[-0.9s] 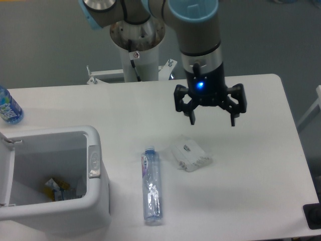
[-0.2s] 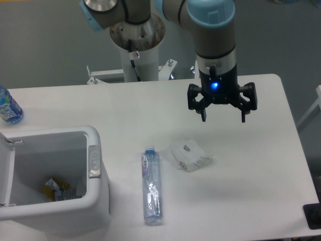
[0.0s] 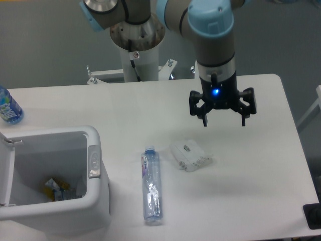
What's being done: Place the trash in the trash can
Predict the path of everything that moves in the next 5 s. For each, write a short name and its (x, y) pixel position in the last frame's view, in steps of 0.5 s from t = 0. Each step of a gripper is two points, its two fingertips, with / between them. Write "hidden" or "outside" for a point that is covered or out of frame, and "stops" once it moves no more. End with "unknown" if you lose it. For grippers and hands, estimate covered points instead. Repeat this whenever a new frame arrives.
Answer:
white plastic wrapper: (191, 156) (191, 156) (191, 156) (191, 156) (199, 164) (206, 173) (171, 173) (68, 171) (62, 183) stops
gripper: (242, 123)/(207, 124) (219, 136)/(190, 132) (205, 137)/(178, 140) (193, 142)/(182, 143) (193, 143)/(193, 143) (205, 150)/(205, 150) (168, 140)/(168, 140) (65, 134)/(65, 134) (70, 134)/(24, 121) (158, 143)/(118, 140) (198, 171)/(164, 174)

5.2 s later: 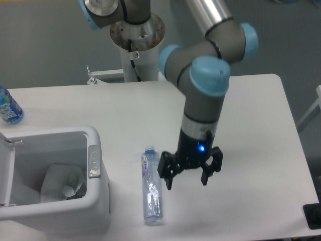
clear plastic bottle: (151, 186) (151, 186) (151, 186) (151, 186) (152, 186) (154, 188) (164, 188) (174, 185) (162, 182) (72, 180) (59, 183)
gripper: (203, 181)/(171, 185) (183, 201)/(154, 203) (171, 205)/(143, 205) (166, 207)/(138, 207) (166, 208)/(143, 208) (164, 209)/(147, 209) (182, 213)/(162, 214) (224, 204)/(198, 209) (191, 193)/(157, 197) (92, 196)/(55, 195) (43, 191)/outside

